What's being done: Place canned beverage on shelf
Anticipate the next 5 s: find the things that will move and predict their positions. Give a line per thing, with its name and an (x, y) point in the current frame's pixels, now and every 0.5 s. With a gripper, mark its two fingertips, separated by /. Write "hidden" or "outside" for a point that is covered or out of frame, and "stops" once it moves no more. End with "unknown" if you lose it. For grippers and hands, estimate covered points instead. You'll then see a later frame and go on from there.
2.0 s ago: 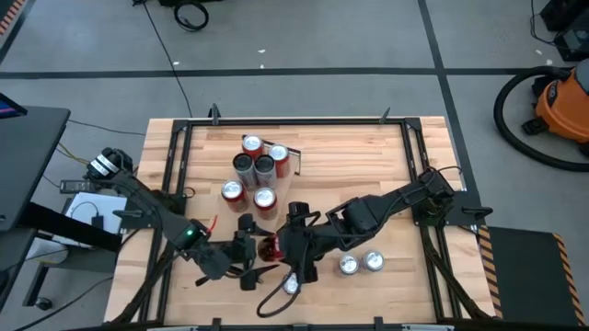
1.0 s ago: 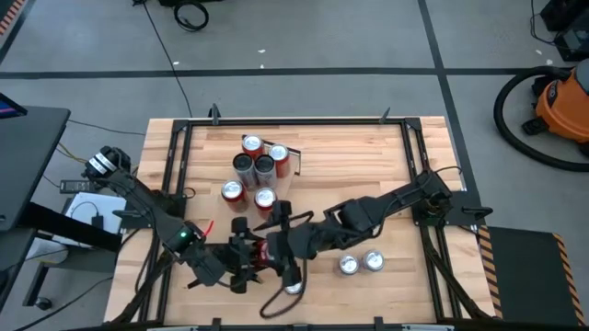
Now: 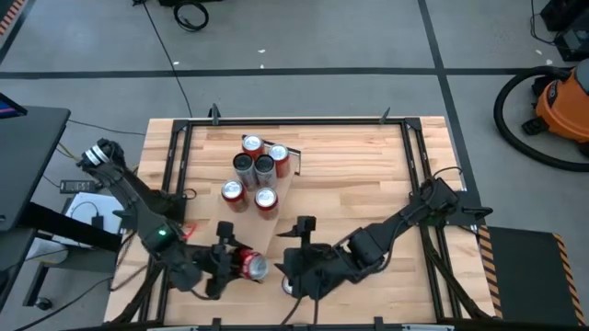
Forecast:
red soda can: (250, 265) (240, 262) (239, 251) (245, 240) (248, 236) (248, 236) (249, 235) (251, 233) (250, 233) (252, 237) (251, 237)
robot's left gripper: (253, 250)/(249, 273) (241, 245)/(235, 269) (244, 238)/(238, 263) (255, 224)/(252, 251) (256, 225)/(253, 251) (256, 224)/(252, 251) (255, 222)/(251, 253) (245, 210)/(244, 242) (225, 208)/(221, 241) (225, 214)/(219, 246) (233, 230)/(223, 262)
robot's right gripper: (275, 263)/(277, 234) (266, 268)/(273, 239) (252, 267)/(262, 238) (242, 255)/(251, 225) (239, 250)/(246, 219) (237, 245)/(244, 217) (237, 244)/(245, 216) (240, 243)/(248, 215) (241, 247)/(248, 221) (246, 250)/(256, 228) (244, 248)/(254, 226)

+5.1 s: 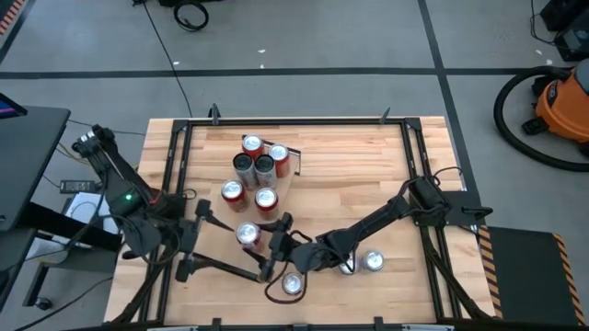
red soda can: (250, 237) (250, 237) (251, 238) (250, 238) (247, 237) (243, 236) (241, 234) (240, 231) (236, 223) (234, 219) (232, 218)
robot's left gripper: (234, 231)/(224, 264) (235, 239)/(223, 272) (236, 241)/(223, 274) (232, 244)/(219, 277) (234, 242)/(221, 275) (233, 243)/(221, 274) (231, 231)/(223, 264) (230, 215)/(228, 248) (230, 213)/(228, 246) (225, 207)/(225, 238) (224, 220)/(219, 251)
robot's right gripper: (244, 248)/(254, 225) (243, 248)/(255, 223) (245, 244)/(258, 217) (262, 271)/(270, 244) (253, 258)/(258, 236) (252, 270)/(254, 250) (249, 263)/(253, 245) (244, 263)/(248, 246) (236, 250)/(241, 233) (245, 251)/(251, 234) (238, 240)/(244, 224)

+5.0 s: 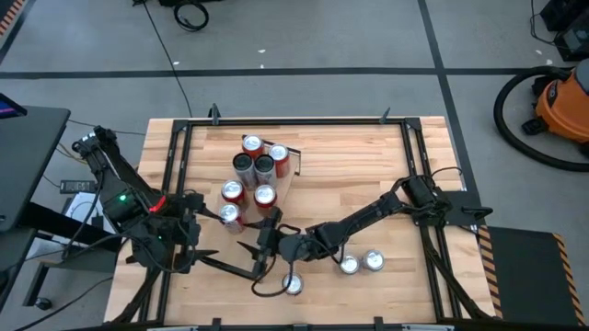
robot's left gripper: (224, 220)/(219, 251) (224, 220)/(219, 251) (226, 223)/(219, 255) (222, 217)/(218, 248) (221, 214)/(217, 245) (219, 206)/(216, 239) (215, 204)/(213, 236) (211, 216)/(205, 247) stops
robot's right gripper: (238, 240)/(244, 224) (240, 241)/(247, 224) (243, 245)/(249, 228) (262, 257)/(264, 239) (262, 251)/(264, 233) (264, 250)/(266, 232) (278, 246)/(282, 229) (294, 262)/(295, 245) (287, 273)/(287, 254) (280, 286)/(278, 266) (286, 291)/(282, 264)

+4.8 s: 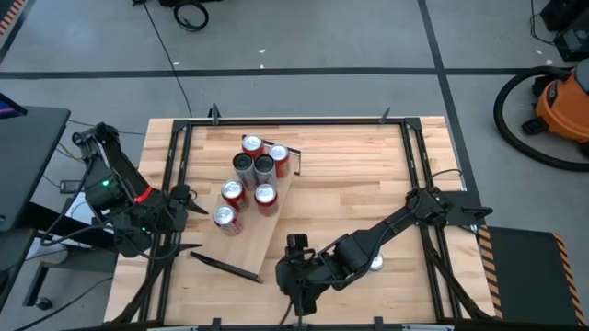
robot's right gripper: (282, 290)/(280, 265) (287, 294)/(281, 266) (288, 301)/(280, 276) (293, 301)/(284, 277) (294, 284)/(293, 259) (287, 263)/(295, 242) (288, 259)/(296, 237) (290, 261)/(295, 241) (287, 258)/(293, 237) (287, 261)/(293, 240) (287, 248)/(293, 225)

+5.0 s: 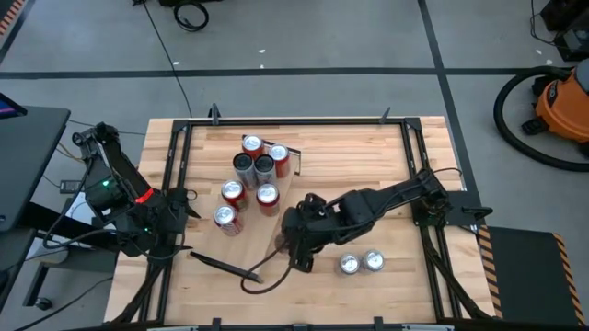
red soda can: hidden hidden hidden hidden (305, 238) (305, 238) (305, 238) (302, 238) (301, 237) (289, 238) (277, 237)
robot's right gripper: (287, 248)/(293, 225) (301, 251)/(307, 229) (305, 247)/(310, 227) (298, 245)/(305, 223) (311, 251)/(317, 227) (318, 254)/(326, 231) (315, 247)/(320, 225) (302, 247)/(306, 225) (295, 247)/(299, 225) (286, 240)/(294, 220) (271, 247)/(279, 225)

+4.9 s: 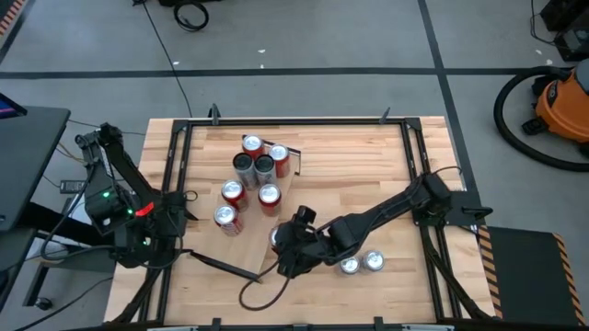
red soda can: (280, 239) (265, 230) (253, 231) (253, 229) (253, 228) (253, 227) stops
robot's left gripper: (198, 221)/(193, 250) (198, 221)/(193, 250) (198, 221)/(193, 250) (198, 221)/(193, 250) (198, 221)/(193, 250) (198, 221)/(193, 250) (204, 210)/(202, 240) (205, 229)/(200, 258) (214, 240)/(207, 271) (221, 235)/(218, 265) (224, 227)/(222, 256)
robot's right gripper: (273, 247)/(281, 225) (257, 239)/(266, 217) (246, 240)/(253, 216) (241, 237)/(248, 211) (243, 233)/(252, 205) (272, 239)/(278, 211) (269, 245)/(277, 221) (262, 266)/(267, 239) (251, 272)/(255, 245) (250, 272)/(254, 246) (248, 268)/(252, 242)

